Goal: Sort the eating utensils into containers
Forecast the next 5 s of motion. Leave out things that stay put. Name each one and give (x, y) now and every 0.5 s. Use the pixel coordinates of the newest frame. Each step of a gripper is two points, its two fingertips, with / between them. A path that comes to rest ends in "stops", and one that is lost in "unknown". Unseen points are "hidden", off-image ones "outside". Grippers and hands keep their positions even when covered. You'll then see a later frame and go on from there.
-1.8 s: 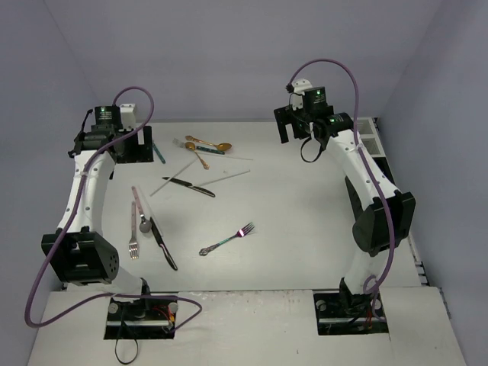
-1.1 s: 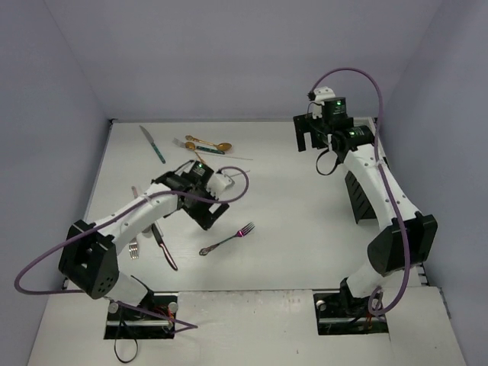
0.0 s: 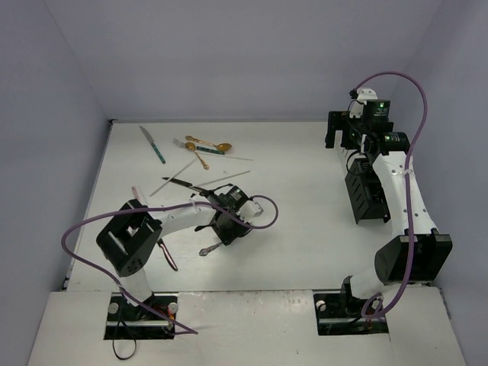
iridescent purple fork: (227, 239) (227, 213) (227, 178) (228, 156) (229, 157) (231, 160) (233, 161) (245, 152) (319, 106) (359, 91) (363, 101)
robot's left gripper: (222, 233)/(229, 242) (227, 237)/(228, 238) (223, 160)/(225, 161) (227, 156)/(229, 157) (230, 155)/(232, 155) (233, 159)/(234, 159) (234, 162)/(236, 162) (225, 165)/(241, 169) (206, 155)/(228, 161) (194, 157)/(218, 162) (187, 159)/(211, 163)
robot's right gripper: (326, 140)/(356, 139) (323, 136)/(353, 136) (302, 111)/(324, 115) (252, 127)/(269, 127) (232, 146)/(249, 142) (231, 144)/(242, 142) (235, 143)/(238, 142) (240, 140)/(242, 139) (315, 90)/(317, 90) (368, 72)/(371, 72) (372, 80)/(375, 79)

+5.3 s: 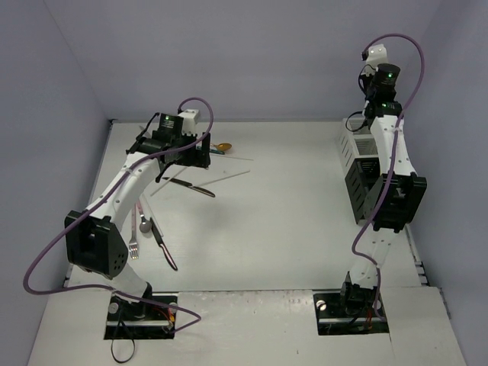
pink-handled fork: (133, 230) (133, 230) (133, 230) (133, 230) (133, 230) (133, 230) (133, 230) (137, 223) (152, 203) (166, 182) (211, 200)
robot's left gripper: (185, 159)/(210, 162) (173, 161)/(197, 160) (157, 176)/(181, 171) (129, 196)/(150, 185) (120, 211)/(138, 204) (123, 226)/(134, 222) (124, 230)/(134, 226) (127, 231)/(134, 229) (129, 221)/(132, 220) (162, 179)/(165, 178) (217, 200)/(219, 199)
robot's right gripper: (377, 86)/(379, 85) (371, 96)/(378, 95) (360, 109)/(379, 105) (322, 110)/(353, 99) (318, 121)/(348, 110) (318, 121)/(348, 110) (316, 122)/(346, 111) (316, 115)/(346, 104) (312, 121)/(341, 108) (297, 124)/(321, 97) (249, 210)/(235, 188)

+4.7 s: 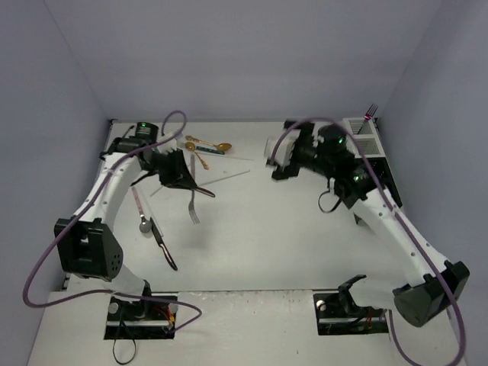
pink-handled fork: (193, 189) (221, 206) (224, 208) (225, 208) hidden hidden (347, 101) (368, 91) (367, 105) (367, 117) hidden
robot's left gripper: (193, 188)/(195, 187) (223, 205)/(225, 204) (224, 207)/(227, 206) (225, 207)/(227, 207) (212, 207)/(234, 201) (168, 168)/(190, 158) (177, 157)/(200, 155) (178, 158)/(201, 156) (179, 163)/(202, 160) (177, 161)/(200, 158) (168, 151)/(191, 147)
robot's right gripper: (276, 157)/(285, 123) (240, 218)/(224, 200) (228, 229)/(214, 219) (219, 224)/(214, 220) (216, 224)/(214, 222) (253, 145)/(254, 142) (362, 82)/(365, 82) (373, 78)/(375, 78) (377, 85)/(379, 85) (365, 94)/(378, 96) (354, 91)/(368, 91)

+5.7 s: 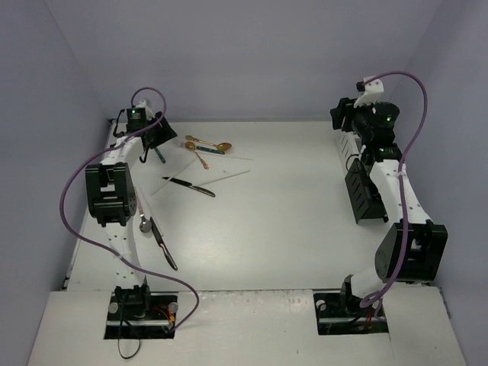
teal-handled fork: (199, 147) (199, 147) (199, 147) (200, 147) (198, 146) (191, 141) (188, 144) (192, 139) (221, 159) (230, 181) (235, 179)
small gold spoon: (197, 155) (197, 155) (197, 155) (197, 155) (195, 153) (189, 150) (196, 166) stops
white chopstick: (220, 179) (220, 179) (220, 179) (220, 179) (220, 179) (220, 179) (222, 181) (227, 189) stops
robot's left gripper: (166, 141)/(177, 135) (169, 142)/(176, 137) (172, 140)/(178, 136) (176, 141)/(178, 140) (177, 142)/(178, 141) (169, 126)/(170, 125) (167, 126)/(169, 126) (174, 115)/(175, 116) (211, 134)/(211, 136) (218, 147)/(219, 148) (218, 154)/(220, 164)
robot's right gripper: (332, 111)/(346, 108) (328, 114)/(342, 111) (327, 115)/(342, 112) (328, 115)/(342, 111) (328, 114)/(342, 111) (325, 111)/(340, 107) (317, 112)/(330, 107) (278, 123)/(290, 113) (219, 161)/(232, 139) (221, 173)/(228, 161) (222, 174)/(223, 172)

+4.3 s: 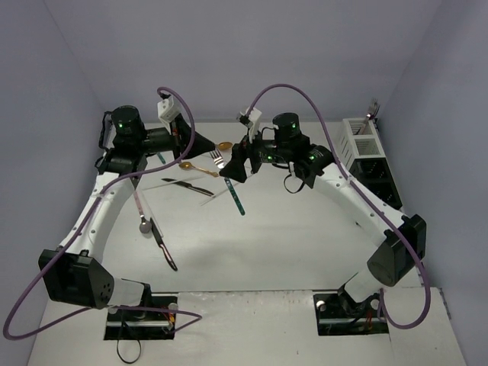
teal-handled fork: (228, 181) (234, 179) (239, 177) (347, 111) (385, 94) (376, 101) (368, 110) (367, 118) hidden hidden hidden
robot's left gripper: (215, 144)/(215, 146) (219, 155)/(219, 157) (207, 138)/(218, 157) (165, 130)/(189, 134) (157, 138)/(182, 138) (160, 143)/(185, 143) (163, 147)/(187, 147) (152, 149)/(177, 146) (129, 152)/(152, 142) (142, 157)/(162, 147) (145, 159)/(158, 152)
robot's right gripper: (219, 173)/(230, 156) (221, 173)/(222, 171) (228, 171)/(229, 170) (357, 94)/(360, 94) (386, 80)/(389, 81) (377, 85)/(379, 86) (370, 94)/(372, 95) (361, 92)/(376, 98) (337, 97)/(355, 93) (333, 113)/(348, 109) (332, 113)/(345, 110)

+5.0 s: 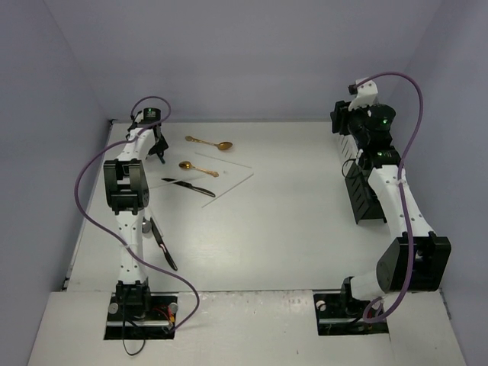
teal-handled knife: (153, 144) (152, 138) (177, 127) (210, 125) (221, 131) (225, 134) (279, 120) (374, 100) (377, 124) stops
robot's left gripper: (145, 159)/(158, 153) (152, 164)/(154, 163) (158, 115)/(161, 114) (198, 151)/(201, 152) (206, 155)/(209, 157) (204, 158)/(207, 159) (182, 147)/(209, 161) (173, 152)/(201, 159) (176, 151)/(203, 158) stops
robot's right gripper: (332, 113)/(345, 109) (326, 112)/(338, 110) (288, 104)/(302, 101) (238, 105)/(256, 100) (229, 119)/(243, 123) (229, 120)/(231, 120) (255, 110)/(256, 110) (384, 82)/(387, 81) (378, 107)/(380, 107) (384, 101)/(386, 101) (388, 102)/(390, 102)

